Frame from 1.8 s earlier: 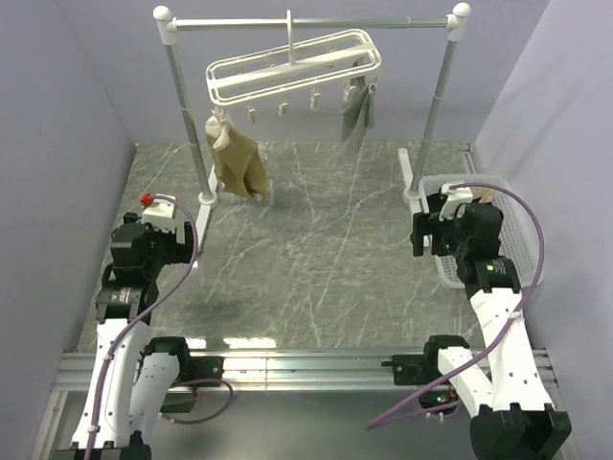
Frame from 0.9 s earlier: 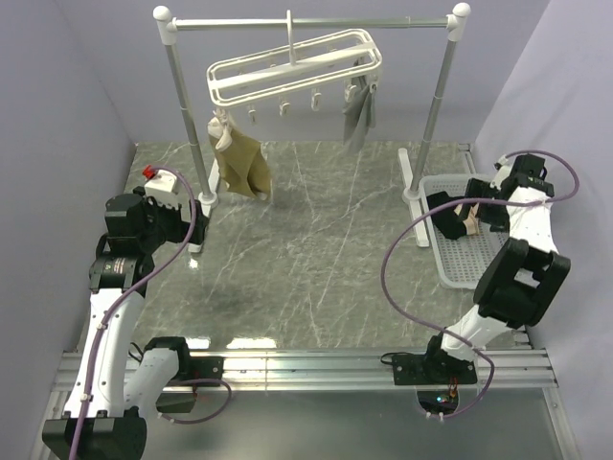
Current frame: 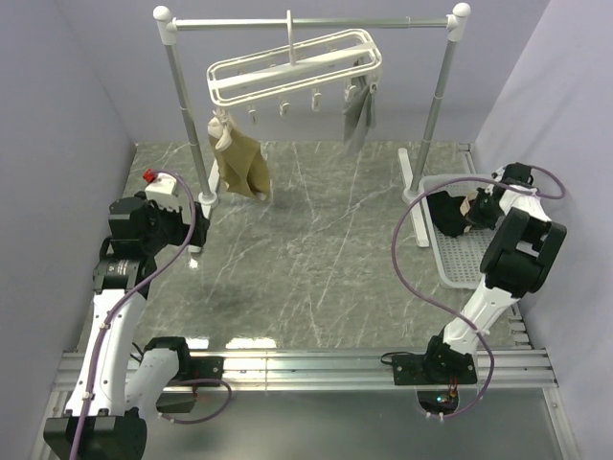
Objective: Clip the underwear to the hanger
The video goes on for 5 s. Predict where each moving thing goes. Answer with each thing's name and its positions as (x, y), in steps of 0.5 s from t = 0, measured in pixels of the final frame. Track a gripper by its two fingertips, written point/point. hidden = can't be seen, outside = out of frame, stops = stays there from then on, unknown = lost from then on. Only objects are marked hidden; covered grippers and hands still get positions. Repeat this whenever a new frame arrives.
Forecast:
black underwear with beige waistband: (454, 213) (479, 192) (404, 240) (340, 284) (328, 298) (328, 298) (328, 298) (328, 288) (335, 284) (343, 281) (351, 278)
robot's left gripper: (174, 214)/(208, 221) (183, 215)/(215, 223) (202, 216)/(228, 235) (212, 231)/(232, 250) (242, 249)/(257, 271) (254, 258)/(266, 283) (250, 253)/(264, 279) (250, 251)/(265, 274) (264, 252)/(274, 279) (292, 263)/(286, 295) (306, 269)/(297, 289)
robot's right gripper: (464, 226)/(464, 226) (489, 173)/(489, 173) (411, 199)/(411, 199) (340, 285)/(343, 278) (331, 289)/(341, 267) (325, 255)/(341, 244) (314, 271)/(324, 262) (324, 244)/(324, 244) (349, 245)/(349, 245) (352, 249)/(352, 249) (354, 249)/(354, 249)

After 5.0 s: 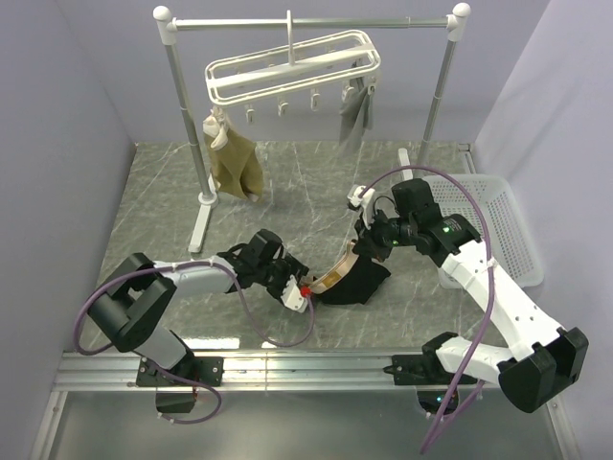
black underwear with beige waistband: (351, 278) (350, 249) (348, 220) (338, 241) (326, 285) (320, 296) stops
robot's left gripper: (307, 270)/(297, 289) (308, 268)/(308, 268) (275, 209)/(275, 209) (261, 234)/(261, 234) (251, 276)/(251, 276) (268, 261)/(269, 261) (262, 238)/(268, 252) (250, 228)/(264, 253) (218, 139)/(244, 157) (187, 121)/(212, 127) (189, 121)/(216, 128)
robot's right gripper: (354, 249)/(354, 249) (364, 233)/(364, 233) (391, 182)/(391, 182) (377, 204)/(377, 204) (361, 251)/(361, 251) (357, 249)/(358, 249) (356, 242)/(369, 240) (366, 217)/(384, 205) (320, 166)/(334, 152) (260, 144)/(276, 131) (244, 125)/(261, 113)

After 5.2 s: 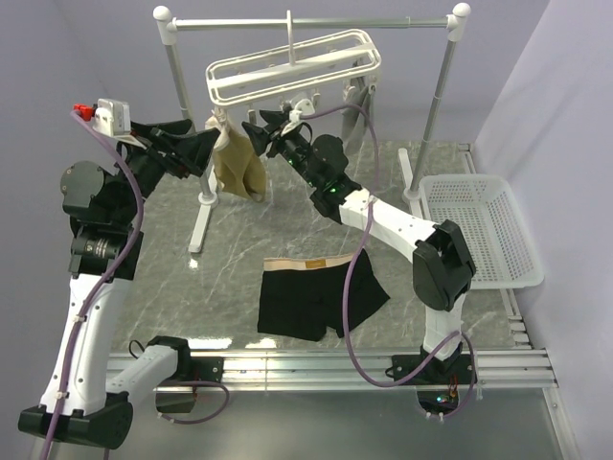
white clip hanger: (293, 69) (295, 69) (288, 72) (275, 74) (275, 74) (275, 75) (277, 75) (278, 74) (268, 67) (281, 69) (292, 73)
khaki underwear: (237, 161) (237, 162) (241, 164) (225, 175) (224, 174) (225, 171) (221, 166) (226, 164) (225, 159) (231, 166) (235, 163)
gray underwear: (357, 111) (357, 111) (355, 115) (340, 105) (334, 101) (340, 110) (339, 115) (347, 113) (326, 101) (346, 110) (364, 121)
robot's left gripper: (190, 121)/(216, 128) (193, 112)/(220, 119) (209, 123)/(235, 128) (221, 122)/(242, 123) (225, 125)/(243, 124) (221, 121)/(241, 119) (228, 118)/(245, 117) (230, 118)/(245, 117) (238, 114)/(238, 114) stops
robot's right gripper: (242, 123)/(258, 112) (243, 125)/(248, 121) (235, 127)/(239, 124) (233, 140)/(236, 136) (233, 139)/(236, 135) (231, 136)/(234, 132) (231, 134)/(234, 130) (232, 134)/(235, 130) (234, 129)/(237, 125) (239, 160)/(246, 150) (275, 240)/(286, 220)

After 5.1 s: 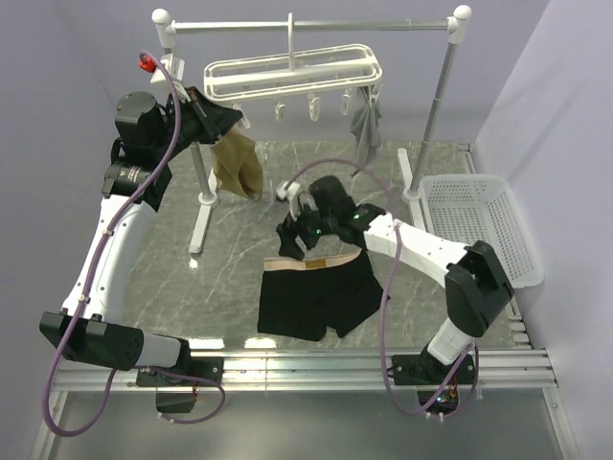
black underwear with beige waistband: (319, 295) (319, 295) (319, 294) (317, 289) (302, 262) (287, 228) (283, 206) (281, 197) stops
gray underwear: (366, 123) (354, 117) (354, 115) stops
robot's right gripper: (279, 253)/(291, 233) (284, 279)/(299, 259) (279, 279)/(296, 258) (285, 267)/(285, 267) (274, 221)/(274, 221) (265, 181)/(265, 181) (267, 169)/(267, 169) (268, 156)/(268, 156) stops

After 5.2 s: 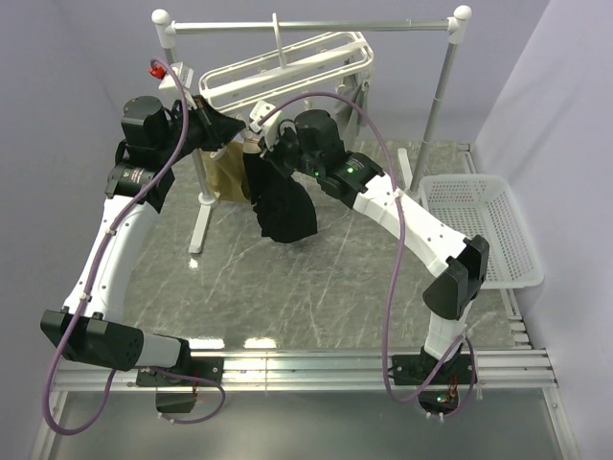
robot's right gripper: (264, 153)/(264, 153) (266, 155)/(266, 155) (268, 157)/(268, 157) (268, 153)/(268, 153) (268, 150)/(268, 150) (268, 157)/(268, 157) (270, 157)/(270, 157) (270, 154)/(270, 154) (269, 152)/(269, 152) (269, 147)/(269, 147) (268, 140)/(268, 140)

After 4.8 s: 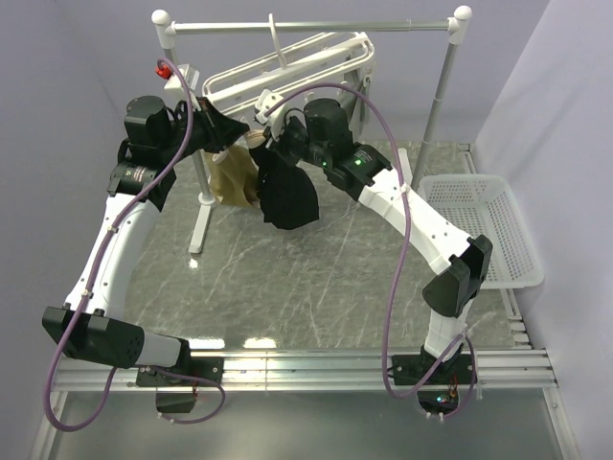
black underwear with beige waistband: (284, 182) (283, 185) (285, 182) (283, 183) (280, 186) (273, 192) (262, 195) (277, 188) (265, 188) (269, 192) (268, 184)
white clip hanger: (287, 74) (286, 74) (285, 74) (280, 74) (271, 73) (274, 70) (277, 67) stops
khaki underwear: (233, 170) (232, 170) (232, 172) (230, 173) (223, 175) (223, 176) (217, 166) (227, 164) (221, 167) (220, 165) (217, 160)
gray underwear: (352, 110) (352, 109) (350, 106) (343, 105) (329, 99) (331, 92) (336, 93) (335, 88) (328, 86) (331, 87) (336, 89)
robot's left gripper: (246, 126)/(247, 126) (244, 126)/(245, 126) (244, 127)/(247, 128) (239, 130)/(251, 130) (224, 128)/(245, 132) (227, 150)/(245, 154) (228, 168)/(243, 173) (236, 200)/(251, 211) (251, 223)/(265, 234) (251, 209)/(270, 216) (255, 197)/(255, 197)
robot's right gripper: (268, 140)/(268, 140) (268, 140)/(268, 140) (266, 133)/(266, 133) (266, 135)/(266, 135) (264, 145)/(264, 145) (256, 167)/(262, 158) (263, 182)/(276, 164) (298, 189)/(309, 177) (289, 181)/(297, 176) (267, 196)/(271, 193) (300, 175)/(311, 171)

